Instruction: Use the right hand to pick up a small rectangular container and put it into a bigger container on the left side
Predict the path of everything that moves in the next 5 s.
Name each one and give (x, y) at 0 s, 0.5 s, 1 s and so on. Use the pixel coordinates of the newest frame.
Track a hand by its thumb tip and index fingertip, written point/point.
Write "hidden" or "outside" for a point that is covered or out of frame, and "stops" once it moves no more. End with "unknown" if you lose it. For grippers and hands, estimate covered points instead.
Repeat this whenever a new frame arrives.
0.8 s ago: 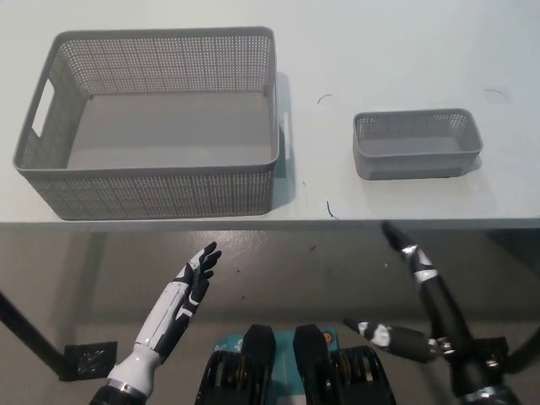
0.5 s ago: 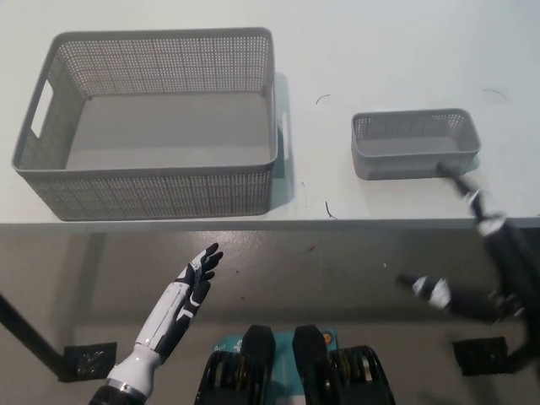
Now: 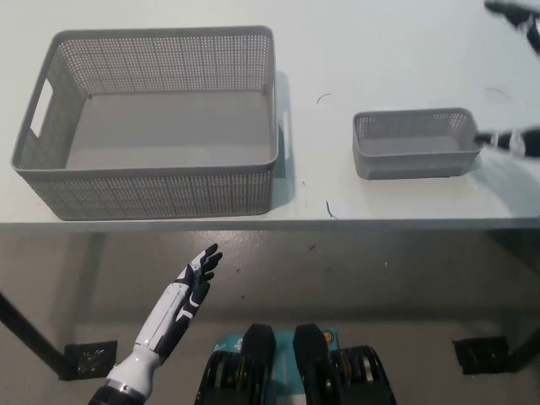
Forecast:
small gray rectangular basket: (417, 143) (417, 143) (417, 143) (417, 143) (417, 143) (417, 144) (418, 147) (415, 143) (431, 87) hidden hidden
right robot hand: (475, 138)/(486, 4) (465, 71)/(499, 0) (462, 73)/(440, 0) (424, 95)/(393, 31) (409, 138)/(383, 81) (414, 158)/(391, 103) (416, 178)/(395, 123) (403, 173)/(393, 118) (410, 114)/(416, 52) outside outside

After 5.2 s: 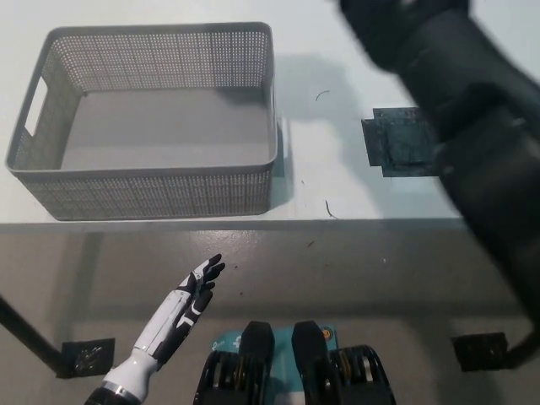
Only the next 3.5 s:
small gray rectangular basket: hidden (106, 17) (142, 89) (175, 135) (181, 144) stops
left robot hand: (211, 291)/(220, 255) (212, 292)/(222, 256) (213, 289)/(224, 252) (216, 284)/(228, 247) (219, 283)/(230, 246) (220, 285)/(231, 250) stops
right robot hand: outside (89, 40)/(94, 0) (127, 121)/(124, 37) (139, 137)/(131, 54) outside outside (323, 208)/(347, 105) (320, 292)/(339, 175)

